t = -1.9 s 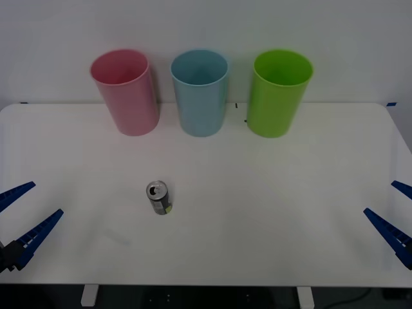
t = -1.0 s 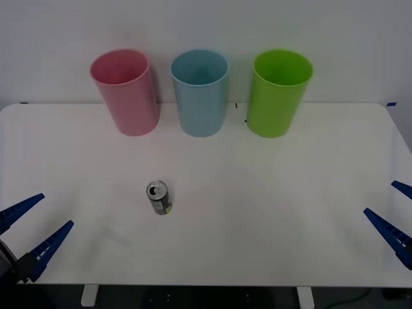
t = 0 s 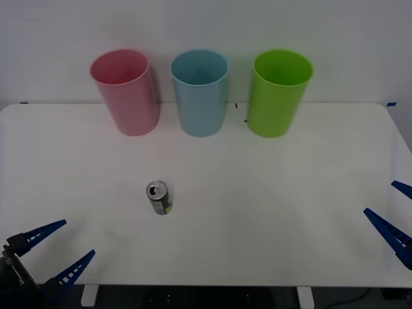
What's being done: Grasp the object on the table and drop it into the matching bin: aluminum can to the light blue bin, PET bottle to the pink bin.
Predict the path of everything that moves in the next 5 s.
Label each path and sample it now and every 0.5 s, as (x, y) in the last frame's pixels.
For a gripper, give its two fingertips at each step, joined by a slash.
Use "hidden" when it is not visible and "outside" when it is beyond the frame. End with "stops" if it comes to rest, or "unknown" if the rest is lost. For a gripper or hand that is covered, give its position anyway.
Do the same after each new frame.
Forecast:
black and silver aluminum can: (159, 198) (159, 198) (159, 198) (159, 198) (159, 198) (159, 198) (159, 198) (158, 197) (157, 197) (147, 186) (134, 171)
robot's left gripper: (92, 249)/(65, 222) (118, 242)/(92, 216) (135, 228)/(109, 205) (150, 215)/(125, 194) (163, 209)/(139, 187) (174, 203)/(149, 180) (179, 202)/(154, 178) (174, 198)/(159, 184) (166, 191)/(164, 189) (162, 188)/(160, 186) (144, 174)/(142, 172)

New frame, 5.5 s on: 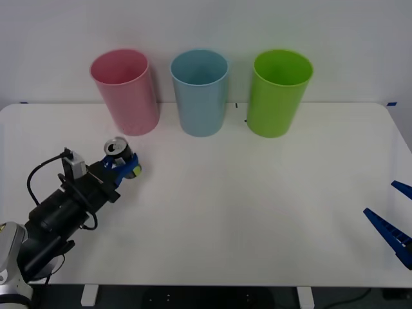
black and silver aluminum can: (122, 158) (128, 117) (141, 85) (159, 56) (177, 28) (186, 22) (194, 19) hidden hidden hidden hidden
robot's left gripper: (132, 145)/(130, 144) (136, 104)/(133, 103) (145, 60)/(142, 59) (161, 29)/(158, 28) (184, 16)/(181, 15) (198, 12)/(195, 11) (200, 13)/(197, 12) (213, 15)/(185, 10) (215, 14)/(180, 10) (202, 20)/(169, 15) (175, 39)/(147, 32)

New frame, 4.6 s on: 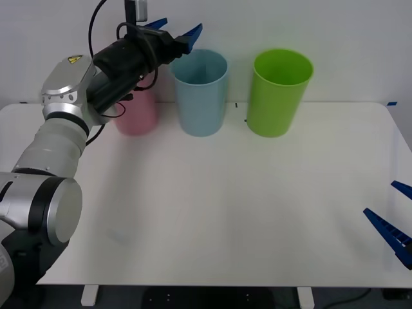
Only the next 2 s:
robot's left gripper: (197, 23)/(165, 18) (170, 43)/(142, 36) (142, 73)/(114, 61) (114, 108)/(87, 91) (82, 142)/(56, 120)

